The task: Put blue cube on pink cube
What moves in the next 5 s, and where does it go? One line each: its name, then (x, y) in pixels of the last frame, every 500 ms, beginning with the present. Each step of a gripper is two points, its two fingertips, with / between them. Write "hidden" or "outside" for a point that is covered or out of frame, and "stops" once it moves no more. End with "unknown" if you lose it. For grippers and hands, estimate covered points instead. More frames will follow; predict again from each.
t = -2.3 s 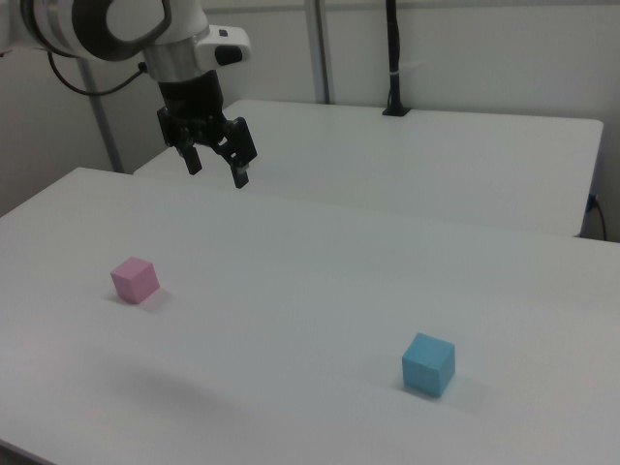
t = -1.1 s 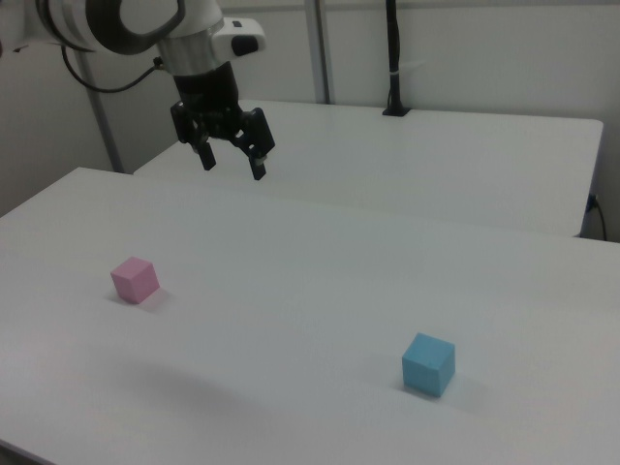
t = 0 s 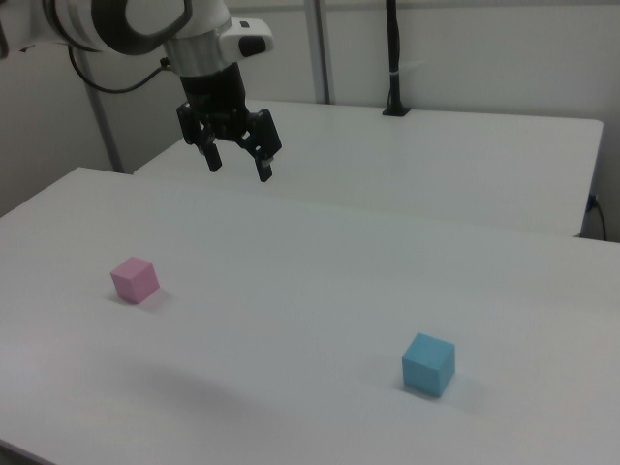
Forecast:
blue cube: (428, 364) (428, 364) (428, 364) (428, 363) (428, 360) (428, 357) (433, 356) (438, 355) (441, 355) stops
gripper: (267, 179)/(221, 170) (261, 185)/(215, 176) (363, 255)/(309, 244) (437, 363)/(384, 345) (440, 368)/(391, 350) (447, 362)/(404, 346) (438, 356)/(414, 347) (447, 355)/(406, 339) (455, 351)/(407, 334) (465, 361)/(416, 344) (466, 369)/(427, 355)

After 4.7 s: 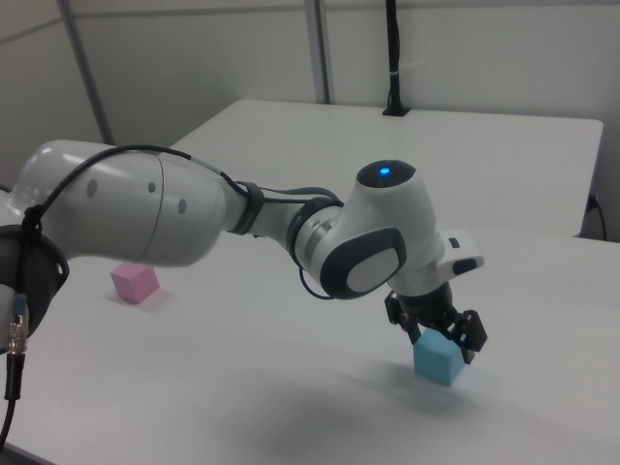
blue cube: (439, 357) (448, 357) (390, 314) (317, 263) (244, 211) (195, 203) (151, 203) (131, 217) (128, 236) (130, 252) (137, 255)
gripper: (471, 360)/(422, 344) (465, 367)/(431, 355) (445, 327)/(412, 316) (346, 252)/(314, 241) (253, 209)/(225, 201) (200, 204)/(176, 197) (155, 206)/(135, 199) (133, 219)/(116, 213) (136, 246)/(120, 240) (134, 254)/(113, 249) (143, 248)/(118, 241)

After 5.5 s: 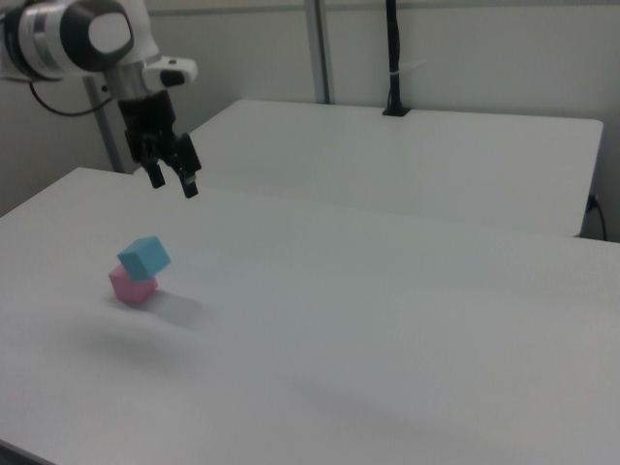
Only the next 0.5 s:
blue cube: (144, 258) (132, 297)
gripper: (193, 197)/(163, 188) (238, 184)/(200, 175)

